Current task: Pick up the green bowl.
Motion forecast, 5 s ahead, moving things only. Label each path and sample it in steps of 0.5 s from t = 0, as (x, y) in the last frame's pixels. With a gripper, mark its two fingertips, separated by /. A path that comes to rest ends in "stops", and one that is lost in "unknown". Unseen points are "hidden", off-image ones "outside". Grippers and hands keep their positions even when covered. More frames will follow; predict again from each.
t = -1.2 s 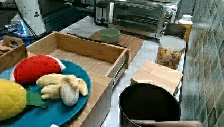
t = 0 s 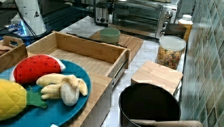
black robot gripper: (110, 14)/(113, 8) (108, 15)/(116, 11) (106, 17)/(119, 14) (104, 19)/(122, 17) (101, 25)/(120, 23) (98, 31)/(116, 30) (95, 37)/(113, 34) (95, 39)/(109, 36) (98, 40)/(106, 38) (100, 40)/(103, 39) (99, 37)/(101, 36)

